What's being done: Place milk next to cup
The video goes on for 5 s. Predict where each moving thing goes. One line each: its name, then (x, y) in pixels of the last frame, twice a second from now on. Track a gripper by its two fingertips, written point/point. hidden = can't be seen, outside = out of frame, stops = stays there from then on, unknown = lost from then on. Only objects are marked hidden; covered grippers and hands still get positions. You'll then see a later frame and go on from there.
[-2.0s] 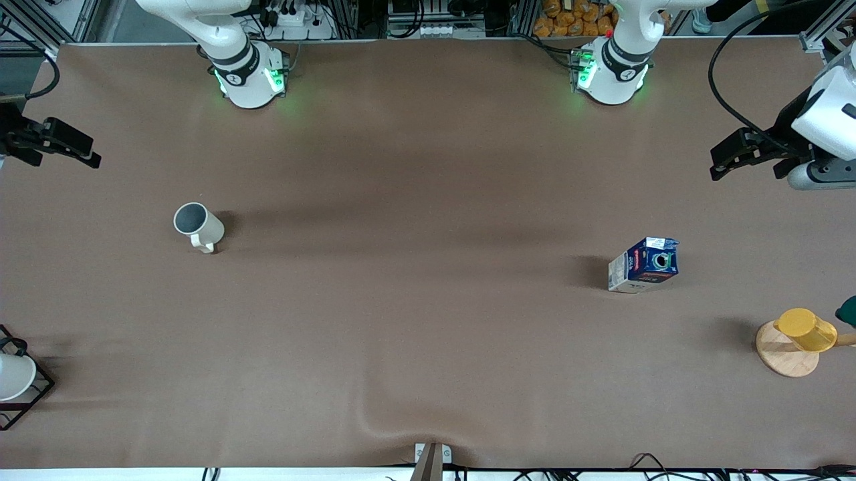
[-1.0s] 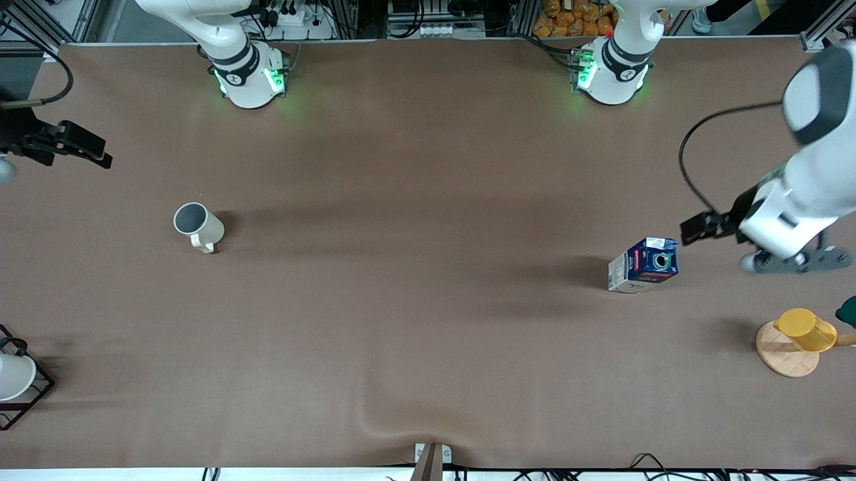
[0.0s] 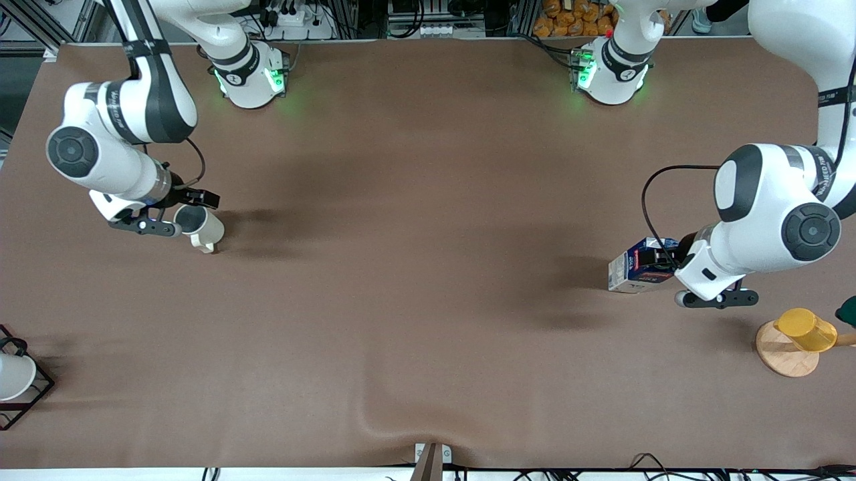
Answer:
white mug: (198, 226) (198, 226) (198, 226) (216, 233) (247, 242) (301, 240) (354, 238) (400, 237) stops
blue and white milk carton: (643, 265) (643, 265) (642, 265) (628, 261) (609, 254) (600, 247) (591, 240) (583, 234) (580, 233) (543, 217) (471, 191)
robot's left gripper: (643, 262)/(685, 260) (637, 262)/(678, 260) (641, 262)/(667, 261) (640, 262)/(663, 261) (603, 247)/(627, 247) (569, 231)/(593, 231) (585, 224)/(611, 224) (582, 224)/(608, 223) (579, 223)/(604, 223) (541, 209)/(566, 206) (447, 172)/(470, 169)
robot's right gripper: (174, 199)/(212, 205) (191, 218)/(226, 223) (205, 224)/(219, 226) (211, 239)/(213, 239) (259, 236)/(261, 237) (319, 239)/(321, 239) (388, 214)/(389, 214) (411, 232)/(413, 232) (408, 233)/(425, 236) (314, 238)/(358, 245) (176, 213)/(226, 218)

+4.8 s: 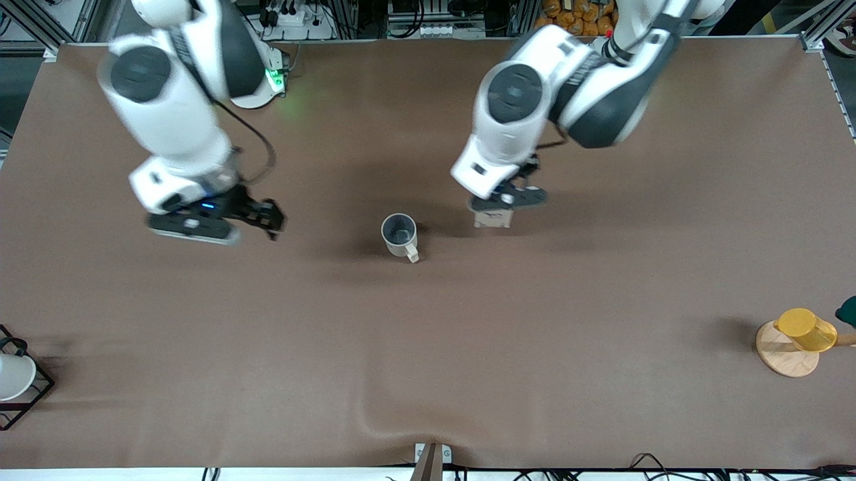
blue and white milk carton: (498, 198) (427, 179) (414, 181) (404, 183) (404, 185) (403, 188) (402, 191) stops
robot's left gripper: (480, 181)/(504, 179) (411, 161)/(433, 159) (390, 162)/(412, 159) (391, 170)/(412, 167) (391, 172)/(413, 169) (393, 177)/(414, 174) (391, 179)/(413, 177) (389, 183)/(412, 180) (378, 183)/(416, 179) (396, 183)/(441, 177) (545, 204)/(595, 191)
robot's right gripper: (223, 229)/(270, 236) (131, 179)/(183, 182) (88, 175)/(138, 177) (30, 160)/(86, 158) (23, 153)/(80, 153) (36, 152)/(93, 151) (22, 148)/(78, 150) (20, 138)/(76, 143) (23, 129)/(80, 135) (26, 126)/(83, 132) (24, 120)/(81, 126)

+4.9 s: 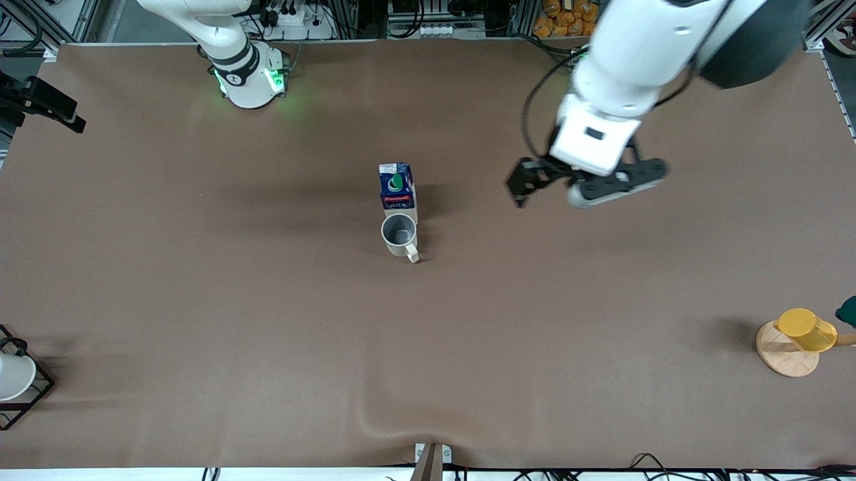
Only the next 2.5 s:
robot's left gripper: (519, 203)/(567, 189) (620, 197)/(675, 188) (672, 191)/(731, 186) (688, 182)/(748, 178) (703, 177)/(764, 172) (717, 176)/(778, 173)
robot's right gripper: (26, 122)/(82, 128) (24, 118)/(80, 124) (23, 118)/(80, 124) (41, 123)/(98, 126) (86, 145)/(142, 144) (56, 133)/(111, 136)

